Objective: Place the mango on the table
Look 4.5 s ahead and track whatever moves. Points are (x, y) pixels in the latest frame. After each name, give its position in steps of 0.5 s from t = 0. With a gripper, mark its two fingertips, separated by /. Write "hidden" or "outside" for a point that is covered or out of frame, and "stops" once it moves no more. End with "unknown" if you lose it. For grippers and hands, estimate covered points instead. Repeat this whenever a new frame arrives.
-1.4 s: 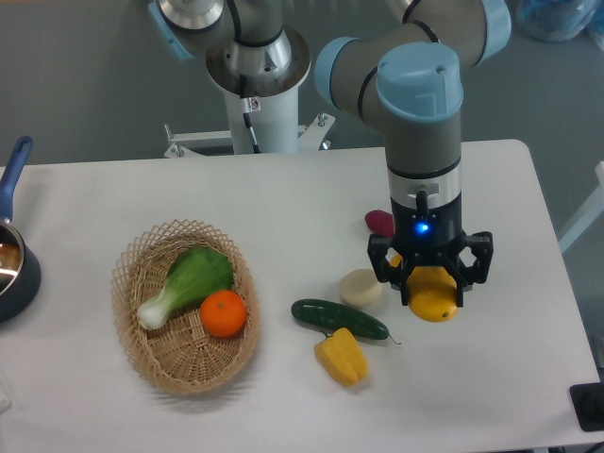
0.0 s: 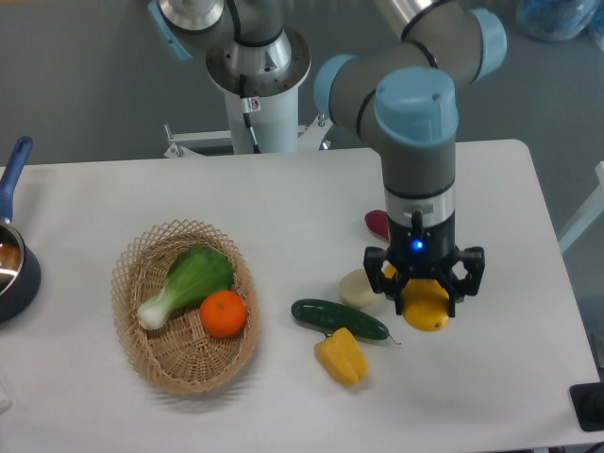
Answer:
yellow mango: (418, 293) (422, 330) (423, 349) (429, 337) (433, 322) (429, 314) (424, 312) (418, 312) stops
gripper: (443, 311)/(407, 310) (444, 343)/(411, 342) (444, 368)/(412, 369) (440, 358)/(410, 351) (450, 342)/(423, 332) (441, 335)/(414, 325) (437, 335)/(408, 324) (432, 333)/(403, 322) (456, 336)/(404, 317) (529, 329)/(460, 316)

